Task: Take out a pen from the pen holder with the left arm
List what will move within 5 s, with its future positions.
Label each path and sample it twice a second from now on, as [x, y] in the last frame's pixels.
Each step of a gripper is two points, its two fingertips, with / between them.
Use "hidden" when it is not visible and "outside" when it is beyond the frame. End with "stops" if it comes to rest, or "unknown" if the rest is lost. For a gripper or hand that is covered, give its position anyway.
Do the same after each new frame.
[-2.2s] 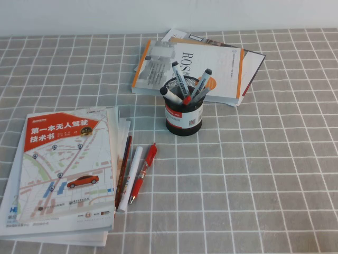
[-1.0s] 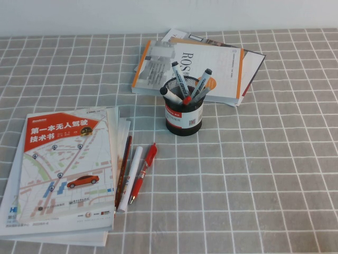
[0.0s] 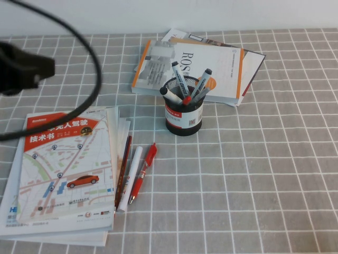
white marker with black cap: [178, 102] [178, 102] [178, 102] [178, 102] [178, 102] [175, 85] [170, 58] [181, 0] [161, 99] [148, 147] [149, 160]
black robot gripper: [53, 65]/[38, 80] [139, 63]/[125, 76] [181, 78]/[163, 89] [187, 89]/[171, 100] [183, 93]/[172, 101] [175, 77]/[168, 83] [168, 49]/[160, 56] outside [158, 126]/[154, 144] [145, 143]/[147, 157] [134, 166]/[145, 174]

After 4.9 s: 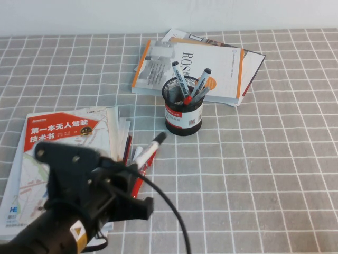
white marker with black cap: [142, 159] [181, 167] [181, 162] hidden hidden [160, 190] [148, 181] [141, 181] [138, 181] [147, 176] [154, 169]
black robot gripper: [127, 165]/[137, 174] [161, 170]/[174, 178] [162, 162]/[177, 169] [134, 148]/[149, 155] [166, 162]/[174, 171] [160, 179]/[148, 189] [146, 170]/[135, 180] [139, 169]/[128, 178] [137, 169]/[126, 177] [152, 164]/[139, 168] [162, 155]/[148, 155]

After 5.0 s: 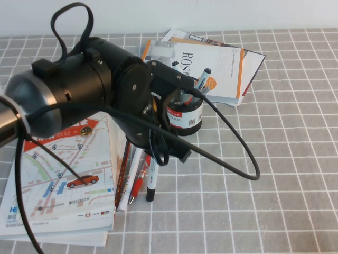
white marker with black cap: [154, 169] [162, 167] [173, 166] [173, 166] [172, 165] [164, 168] [157, 175] [156, 176] stops
black robot gripper: [162, 155]/[148, 155] [171, 148]/[145, 147] [182, 146]/[140, 143] [187, 163]/[150, 154] [182, 173]/[156, 161] [166, 177]/[152, 170] [160, 183]/[146, 179] [163, 178]/[143, 174] [152, 135]/[127, 135] [118, 158]/[94, 160] [66, 197]/[43, 199]

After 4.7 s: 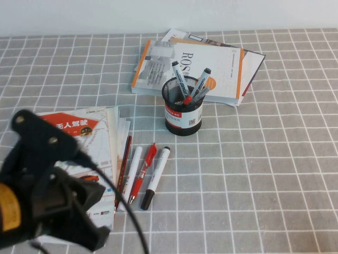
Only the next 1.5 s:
black robot gripper: [101, 190]/[79, 192] [42, 201]/[18, 204] outside outside

